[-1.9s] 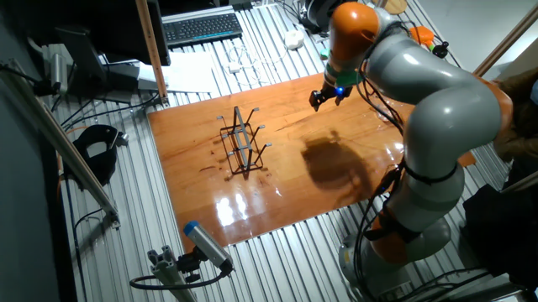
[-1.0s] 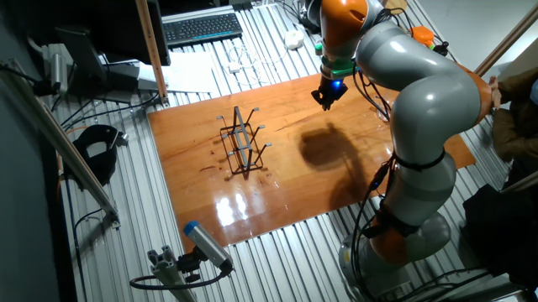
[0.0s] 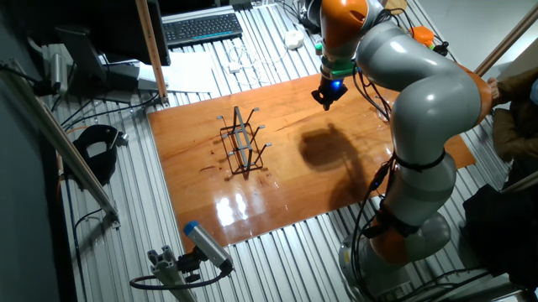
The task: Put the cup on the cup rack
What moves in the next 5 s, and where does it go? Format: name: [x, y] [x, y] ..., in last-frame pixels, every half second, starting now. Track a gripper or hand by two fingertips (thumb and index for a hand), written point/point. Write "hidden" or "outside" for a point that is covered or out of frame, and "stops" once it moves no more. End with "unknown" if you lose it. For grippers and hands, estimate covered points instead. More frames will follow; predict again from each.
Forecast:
human hand: [492, 80]/[488, 89] [491, 80]/[488, 89] [491, 80]/[488, 89] [525, 86]/[530, 94] [529, 86]/[526, 95] [530, 86]/[526, 95] [531, 86]/[526, 95] [532, 87]/[526, 95] [533, 89]/[525, 94] [534, 90]/[526, 95] [493, 97]/[486, 98]
gripper: [325, 108]/[325, 108] [325, 108]/[325, 108] [325, 108]/[325, 108] [325, 108]/[325, 108] [324, 108]/[324, 108] [324, 107]/[326, 107] [330, 104]/[337, 103] [342, 104]/[349, 102] [355, 101]/[361, 99] [369, 97]/[369, 97] [375, 96]/[375, 96]

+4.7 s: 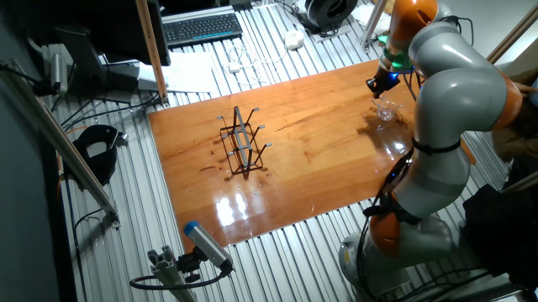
clear glass cup: [385, 110] [381, 110] [377, 109] [383, 121] [392, 135] [394, 139] [388, 126] [382, 114] [376, 99] [365, 102] [362, 112]
human hand: [534, 90]/[526, 96] [465, 101]/[459, 99] [397, 113]/[392, 103] [391, 125]/[384, 114] [400, 138]/[390, 127] [402, 142]/[392, 130] [395, 131]/[388, 119] [387, 120]/[383, 108] [382, 107]/[380, 95] [372, 110]/[368, 99] [369, 120]/[364, 107]
gripper: [374, 96]/[374, 96] [375, 96]/[375, 96] [378, 99]/[380, 98] [382, 98]/[389, 97] [387, 95]/[394, 94] [386, 99]/[393, 98] [384, 106]/[391, 104] [384, 103]/[390, 102] [387, 88]/[394, 86] [382, 81]/[389, 80] [373, 82]/[380, 81]

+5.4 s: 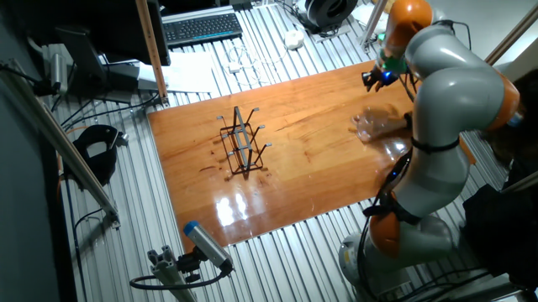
clear glass cup: [364, 127] [384, 138] [390, 120] [388, 106] [394, 87] [389, 88] [388, 90] [392, 93] [392, 97] [384, 104] [382, 102]
human hand: [370, 135]/[363, 122] [392, 141]/[383, 129] [398, 125]/[393, 113] [406, 99]/[400, 91] [405, 87]/[399, 79] [395, 93]/[391, 84] [392, 98]/[386, 89] [394, 99]/[388, 90] [394, 102]/[388, 92] [387, 108]/[383, 98] [383, 106]/[379, 96]
gripper: [366, 90]/[373, 90] [362, 103]/[369, 103] [369, 106]/[376, 106] [377, 95]/[384, 94] [376, 88]/[383, 87] [368, 93]/[375, 93] [361, 99]/[368, 99] [364, 97]/[372, 97] [364, 94]/[376, 95] stops

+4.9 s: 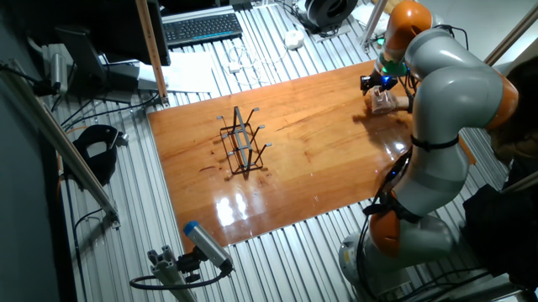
clear glass cup: [382, 102] [381, 102] [379, 100] [375, 99] [368, 99] [361, 100] [360, 99] [359, 97] [355, 95] [352, 94] [351, 92]
human hand: [383, 106]/[379, 96] [381, 106]/[377, 96] [378, 106]/[375, 96] [390, 111]/[388, 102] [426, 123]/[423, 117] [462, 135]/[457, 131] [470, 138]/[465, 134] outside [380, 104]/[372, 113] outside outside
gripper: [363, 93]/[375, 94] [364, 92]/[372, 92] [366, 92]/[370, 92] [360, 89]/[365, 89] [351, 89]/[356, 89] [347, 91]/[351, 92] [347, 91]/[352, 92] [347, 92]/[351, 91] [347, 92]/[351, 91] [337, 92]/[342, 91] [342, 91]/[346, 90]

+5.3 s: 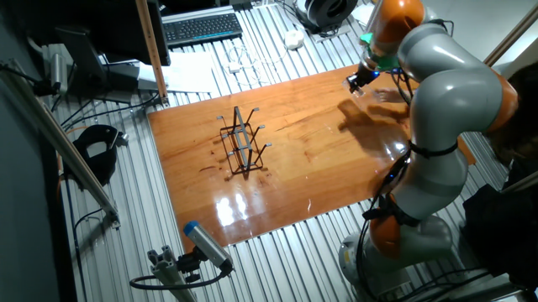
clear glass cup: [358, 91] [360, 93] [361, 95] [360, 97] [357, 92] [356, 74] [351, 70] [348, 70] [343, 71] [337, 71] [330, 77]
human hand: [377, 100]/[374, 91] [370, 104]/[367, 93] [364, 107]/[361, 96] [363, 107]/[359, 99] [362, 103]/[357, 95] [364, 87]/[357, 78] [361, 81]/[353, 71] [357, 81]/[350, 71] [363, 80]/[357, 71] [371, 78]/[366, 71] outside
gripper: [352, 91]/[356, 90] [353, 93]/[357, 92] [350, 90]/[354, 89] [348, 89]/[354, 88] [345, 89]/[356, 87] [343, 89]/[350, 87] [340, 88]/[350, 88] [338, 87]/[349, 89] [340, 88]/[344, 89] [335, 87]/[339, 88] [326, 95]/[331, 95]

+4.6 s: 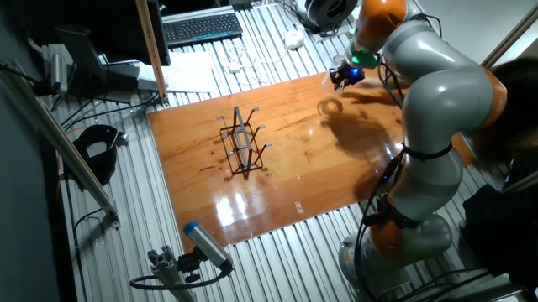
clear glass cup: [336, 71] [328, 79] [319, 82] [317, 82] [314, 82] [305, 87] [295, 91] [289, 96] [289, 97] [287, 98] [281, 101]
human hand: [372, 78]/[367, 71] outside [506, 94]/[503, 102] outside outside outside outside outside outside outside outside
gripper: [335, 87]/[339, 88] [326, 95]/[331, 95] [317, 100]/[322, 100] [317, 100]/[322, 100] [317, 100]/[322, 99] [309, 102]/[314, 101] [299, 110]/[303, 109] [291, 116]/[296, 115] [291, 116]/[295, 116] [291, 116]/[295, 115] [284, 119]/[289, 118]

